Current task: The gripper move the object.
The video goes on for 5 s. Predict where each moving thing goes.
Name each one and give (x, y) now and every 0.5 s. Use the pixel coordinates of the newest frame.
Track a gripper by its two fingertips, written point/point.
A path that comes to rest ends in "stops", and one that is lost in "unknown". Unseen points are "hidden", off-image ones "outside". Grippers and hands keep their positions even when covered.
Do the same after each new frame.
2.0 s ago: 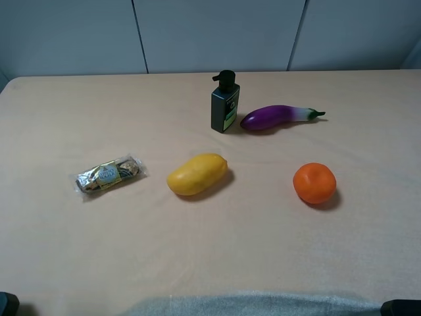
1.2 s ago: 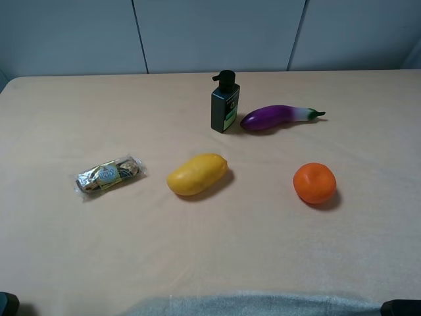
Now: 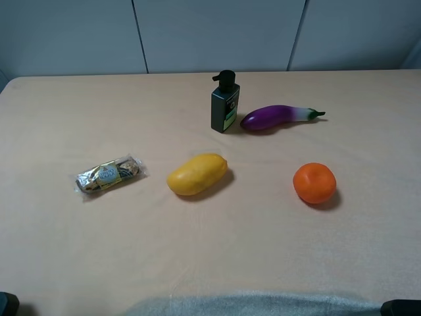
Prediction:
black robot gripper: outside outside outside (35, 135)/(46, 165) (74, 152)/(81, 178) (94, 164)/(102, 187) (101, 165)/(110, 187) (105, 164)/(115, 186) (107, 165)/(117, 188) (107, 167)/(116, 186) (107, 171)/(114, 184)

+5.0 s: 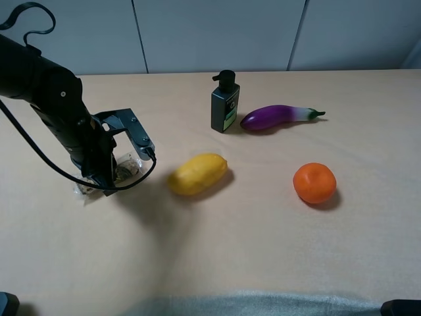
snack bar in clear and gold wrapper: (109, 176) (115, 163) (126, 137) (152, 92) (166, 58) (176, 69) (180, 81) (183, 90) (187, 97) (190, 104) (191, 106)
black robot gripper: (107, 171)/(114, 184) (113, 157)/(120, 170) (124, 132)/(131, 144) (149, 88)/(157, 98) (159, 55)/(171, 64) (168, 66)/(180, 72) (172, 78)/(184, 84) (175, 87)/(187, 93) (179, 94)/(190, 100) (183, 101)/(194, 107) (184, 103)/(195, 109)

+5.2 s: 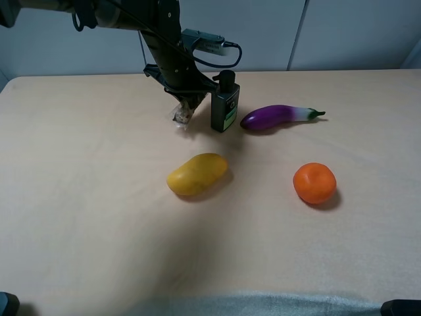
snack bar in clear and gold wrapper: (191, 106) (189, 114) stops
black robot gripper: (184, 103)/(195, 109) (183, 110)/(194, 116) (183, 111)/(194, 117) (178, 110)/(196, 118) (174, 109)/(198, 119) (172, 111)/(197, 121) (157, 75)/(186, 86) (124, 23)/(159, 32) outside outside outside

